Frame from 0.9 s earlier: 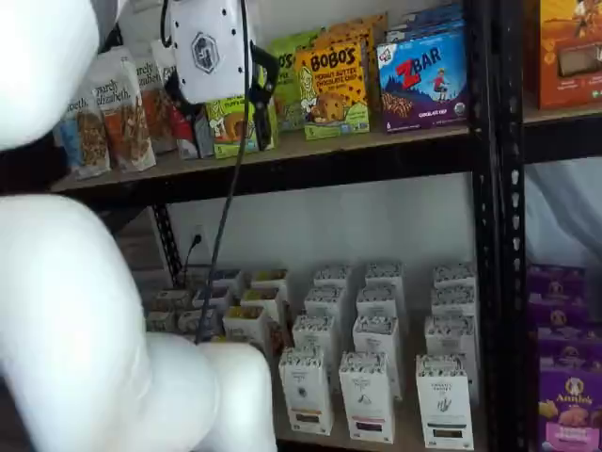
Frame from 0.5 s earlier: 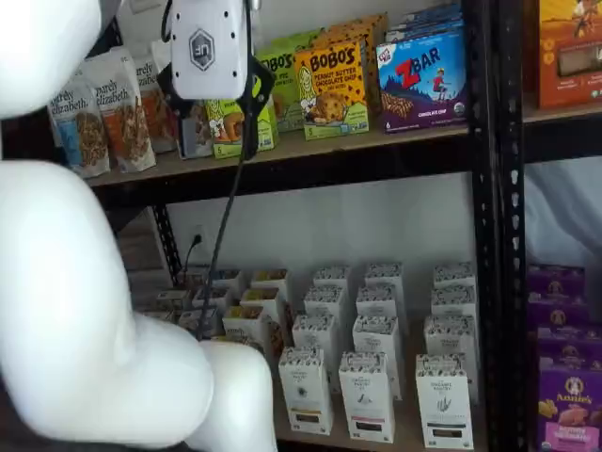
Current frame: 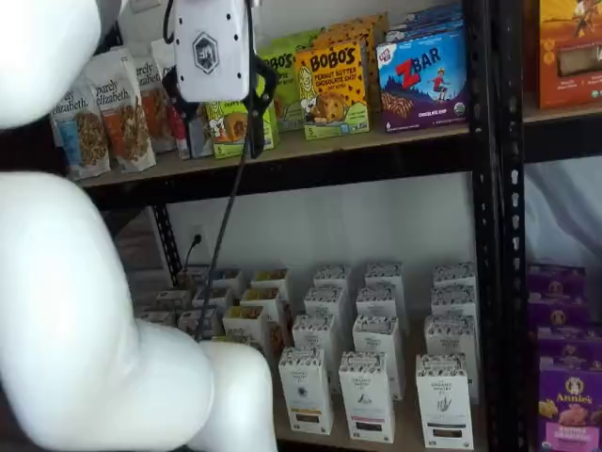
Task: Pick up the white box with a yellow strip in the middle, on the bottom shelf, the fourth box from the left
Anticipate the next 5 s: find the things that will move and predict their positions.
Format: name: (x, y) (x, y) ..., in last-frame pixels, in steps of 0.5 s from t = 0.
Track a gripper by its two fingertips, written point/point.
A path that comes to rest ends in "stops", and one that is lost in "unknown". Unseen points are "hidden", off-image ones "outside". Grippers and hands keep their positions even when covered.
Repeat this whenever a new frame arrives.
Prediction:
gripper: (197, 143)/(254, 144) (204, 150)/(259, 151) (214, 173)/(266, 173) (223, 216)/(272, 215) (230, 249)/(275, 249) (230, 268)/(272, 269) (230, 283)/(270, 284) (240, 297)/(279, 298) (252, 314)/(289, 315) (265, 327)/(301, 329) (270, 334)/(305, 336)

